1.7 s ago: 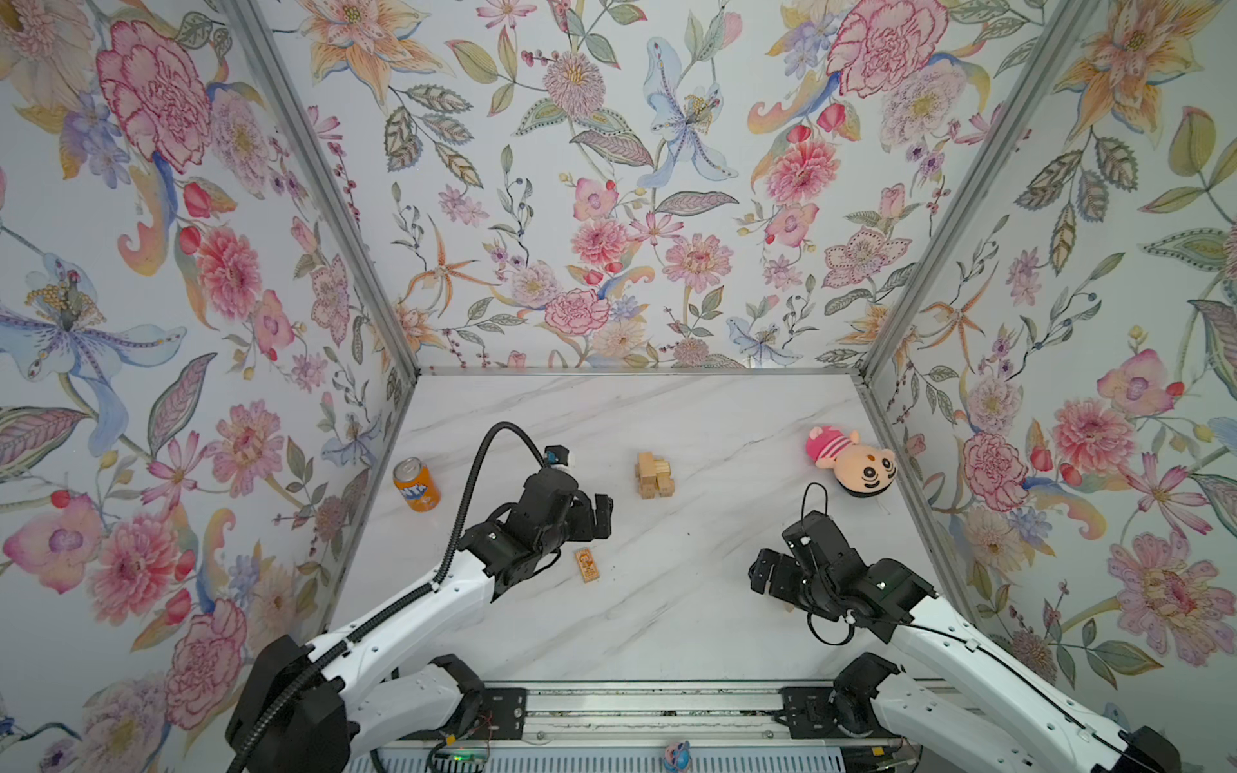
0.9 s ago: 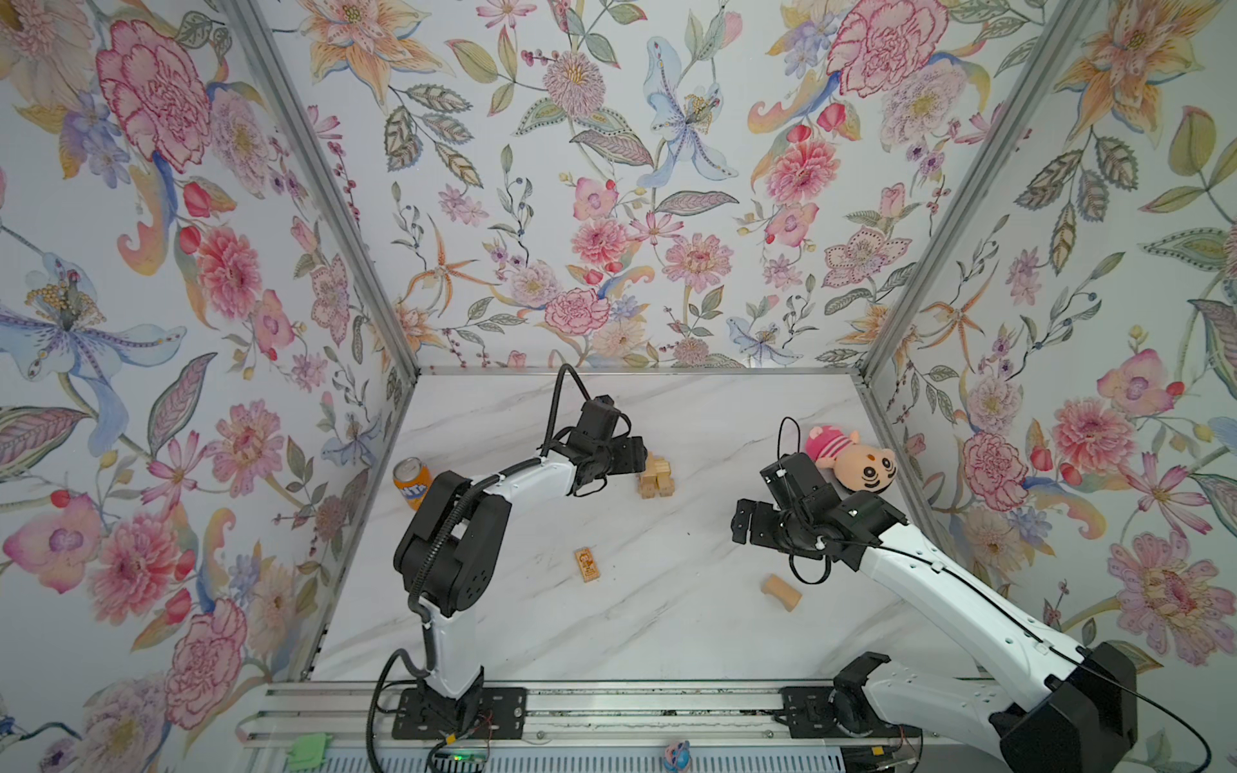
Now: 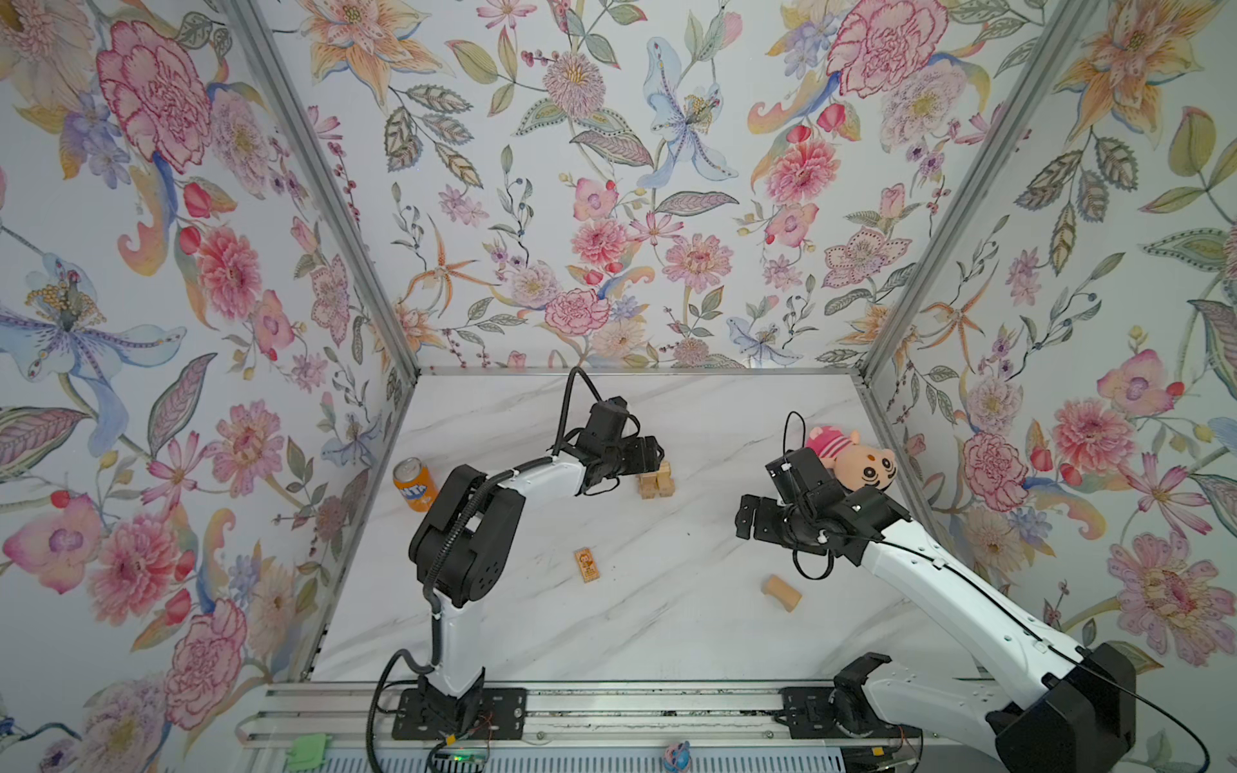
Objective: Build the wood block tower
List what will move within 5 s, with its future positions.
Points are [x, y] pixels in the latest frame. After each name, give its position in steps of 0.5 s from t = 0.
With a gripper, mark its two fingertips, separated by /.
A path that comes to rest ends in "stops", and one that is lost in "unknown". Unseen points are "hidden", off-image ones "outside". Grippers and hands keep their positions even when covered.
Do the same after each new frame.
robot's left gripper: [632, 457]/[664, 453] [639, 451]/[672, 447] [640, 451]/[672, 446] [637, 452]/[670, 448] [609, 445]/[645, 441] [564, 472]/[605, 470] [586, 532]/[627, 537] [587, 537]/[628, 542] [593, 542]/[634, 550] [617, 553]/[660, 570] [622, 545]/[666, 563]
robot's right gripper: [738, 520]/[789, 532] [742, 519]/[793, 532] [745, 521]/[796, 534] [747, 523]/[798, 537] [756, 549]/[807, 566] [763, 584]/[811, 610] [735, 588]/[782, 609] [695, 561]/[743, 574] [724, 557]/[766, 563] [742, 561]/[772, 563] [738, 562]/[762, 562]

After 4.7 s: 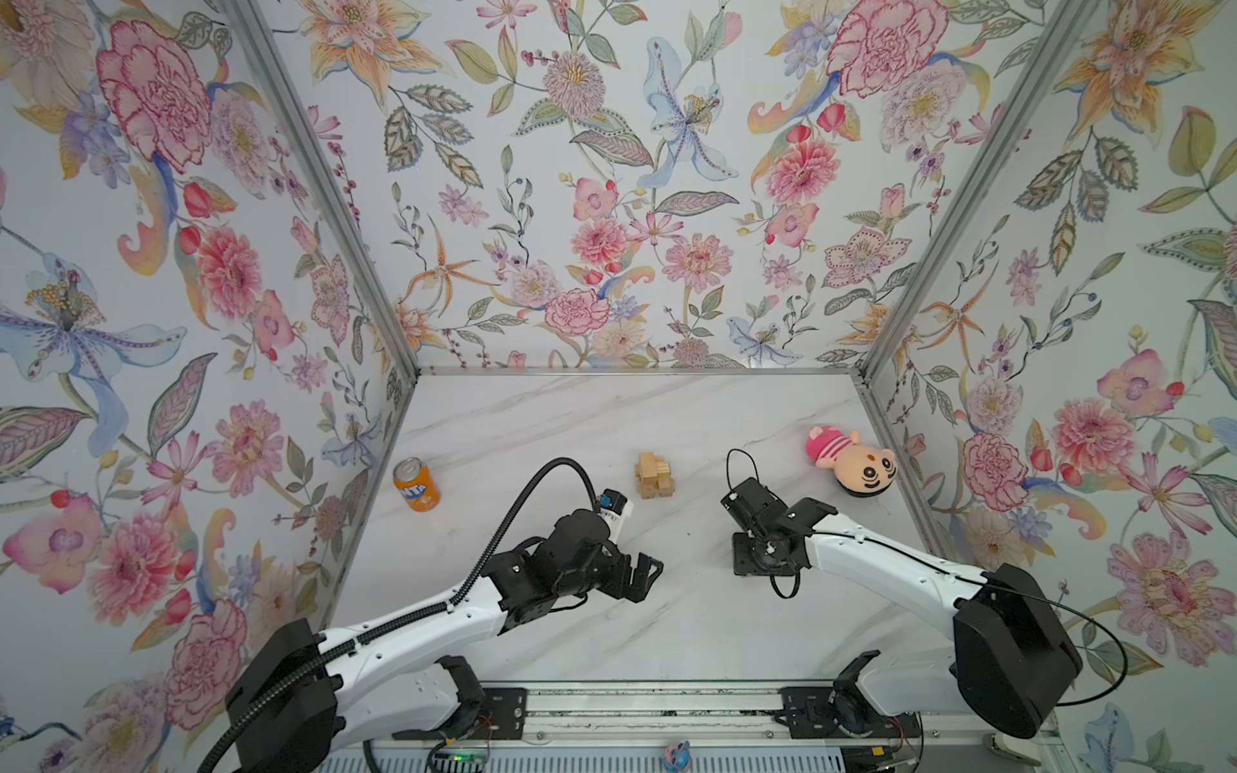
plain wooden arch block: hidden hidden [750, 560] [749, 557] [740, 539] [708, 496] [686, 469] [675, 462] stops
robot's left gripper: [619, 551]/[662, 569] [621, 545]/[665, 563] [624, 542]/[669, 559] [627, 537]/[672, 555] [619, 523]/[665, 542] [579, 502]/[627, 511] stops
robot's right gripper: [739, 562]/[768, 562] [739, 563]/[760, 562] [737, 560]/[756, 560] [739, 558]/[754, 558] [730, 539]/[744, 539] [700, 488]/[714, 487] [675, 469]/[688, 467] [666, 464]/[679, 462] stops

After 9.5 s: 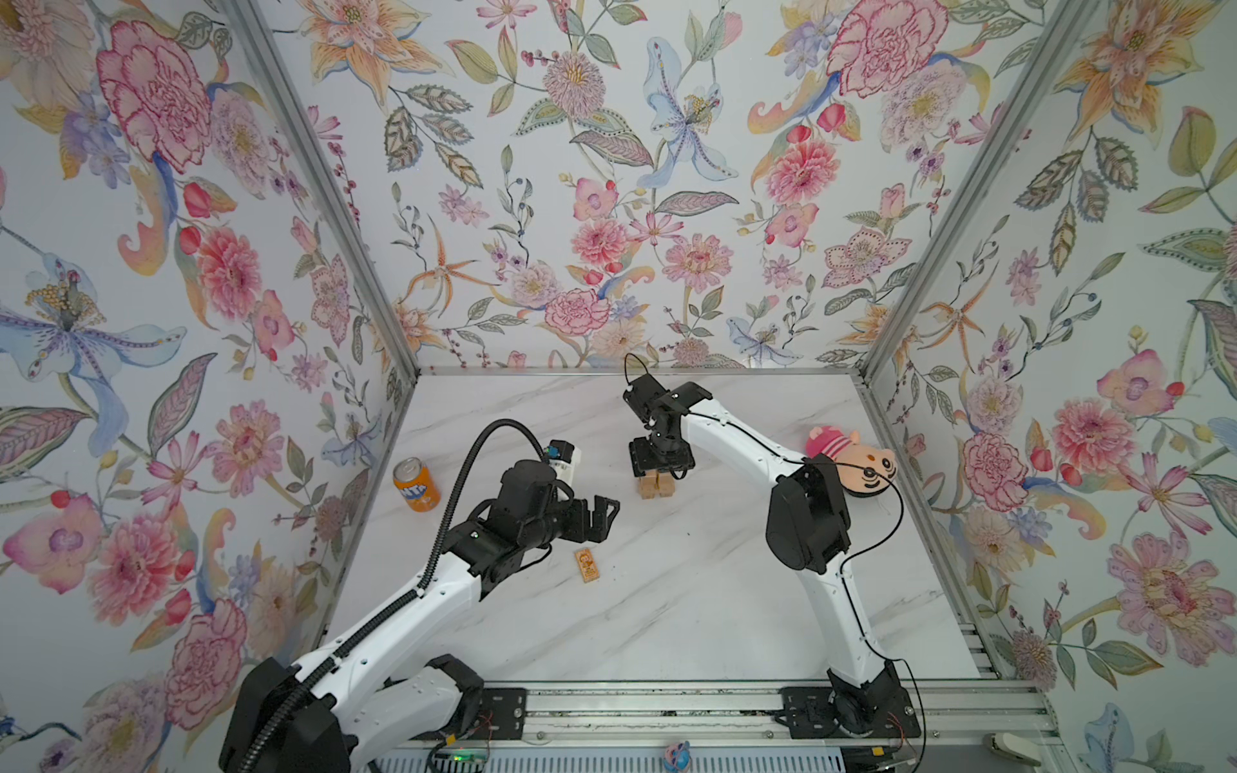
robot's left gripper: [574, 498]/[619, 507] [574, 498]/[619, 507] [570, 498]/[615, 507] [555, 533]/[603, 539] [533, 564]/[582, 559] [518, 579]/[566, 568] [515, 584]/[564, 572] [515, 586]/[563, 575] [516, 585]/[565, 576] [530, 552]/[580, 546] [566, 505]/[615, 505]
robot's right gripper: [639, 473]/[672, 468] [640, 472]/[672, 468] [633, 464]/[679, 457] [641, 491]/[674, 480] [619, 541]/[652, 528] [589, 561]/[618, 548] [580, 567]/[603, 556] [578, 569]/[593, 562] [585, 562]/[598, 556] [628, 482]/[642, 480] [644, 458]/[657, 457]

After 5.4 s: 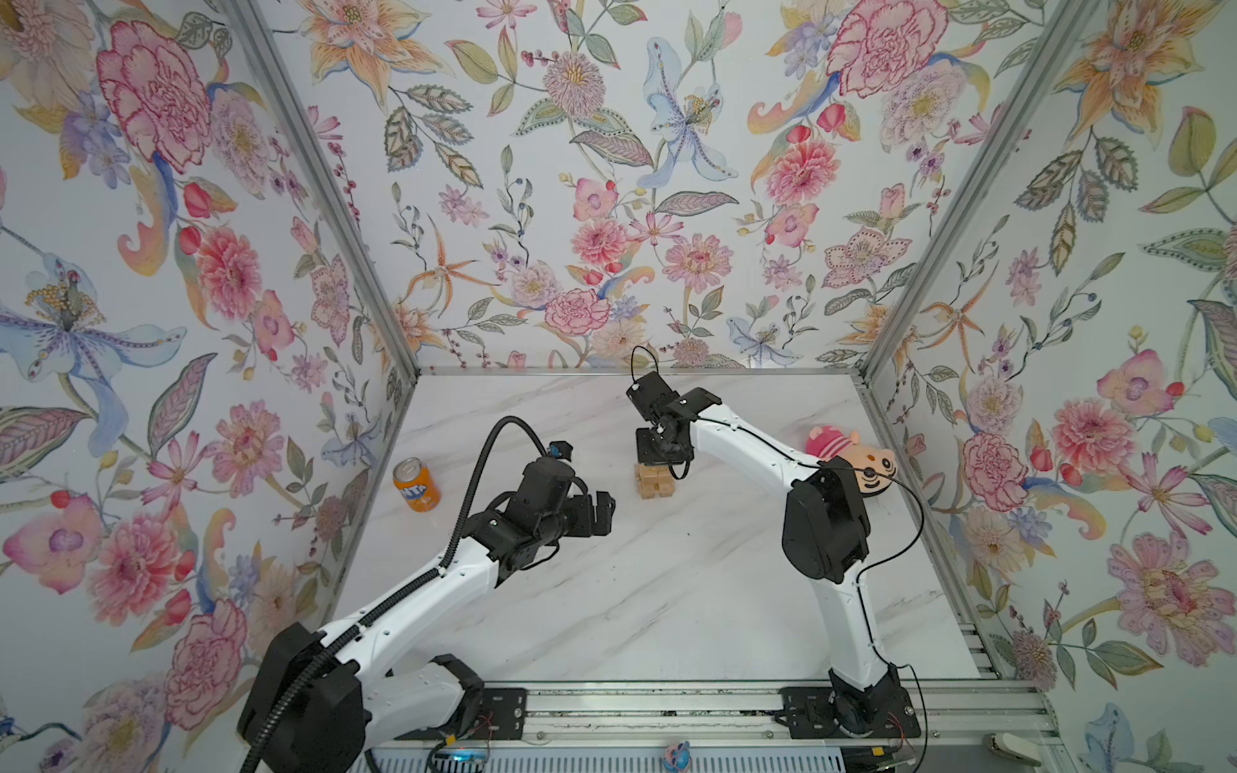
robot's left gripper: [566, 503]/[614, 503] [566, 501]/[613, 502] [566, 501]/[613, 501] [565, 499]/[611, 498] [529, 480]/[580, 476] [485, 492]/[539, 487] [473, 482]/[527, 480] [436, 486]/[490, 477] [430, 488]/[483, 478] [430, 484]/[483, 476] [441, 473]/[493, 469]
robot's right gripper: [649, 457]/[663, 456] [649, 457]/[663, 456] [648, 457]/[663, 456] [646, 459]/[670, 458] [691, 411]/[744, 411] [791, 493]/[844, 509] [809, 483]/[859, 502] [808, 495]/[859, 508] [814, 485]/[864, 499] [811, 475]/[860, 487] [788, 474]/[836, 476]

